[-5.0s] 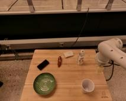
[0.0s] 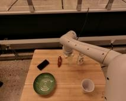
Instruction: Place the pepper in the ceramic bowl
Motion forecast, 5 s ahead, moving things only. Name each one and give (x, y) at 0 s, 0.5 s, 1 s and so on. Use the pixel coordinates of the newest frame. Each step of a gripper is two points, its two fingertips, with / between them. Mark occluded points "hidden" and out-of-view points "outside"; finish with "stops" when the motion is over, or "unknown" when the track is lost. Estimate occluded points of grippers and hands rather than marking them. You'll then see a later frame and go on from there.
robot's right gripper: (70, 62)/(63, 53) (68, 62)/(61, 53) (67, 63)/(59, 55) (66, 64)/(59, 56) (66, 63)/(58, 56) (66, 64)/(58, 56) (65, 64)/(57, 56) (65, 64)/(57, 56) (64, 63)/(56, 56) stops

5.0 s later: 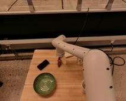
robot's right gripper: (64, 63)/(56, 56) (64, 63)/(56, 56) (63, 62)/(56, 56) (63, 62)/(56, 56) (63, 62)/(56, 56) (62, 61)/(57, 58) (61, 61)/(57, 59) (60, 61)/(58, 60) (62, 62)/(56, 59) (64, 62)/(54, 57) (64, 62)/(54, 57)

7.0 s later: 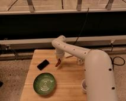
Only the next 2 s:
dark red pepper: (58, 62) (58, 63) (56, 66) (54, 70) (53, 73)
robot's right gripper: (59, 60)/(59, 60) (59, 61)/(58, 61) (58, 63)/(57, 63) (56, 66)/(55, 66) (53, 70)/(52, 70)

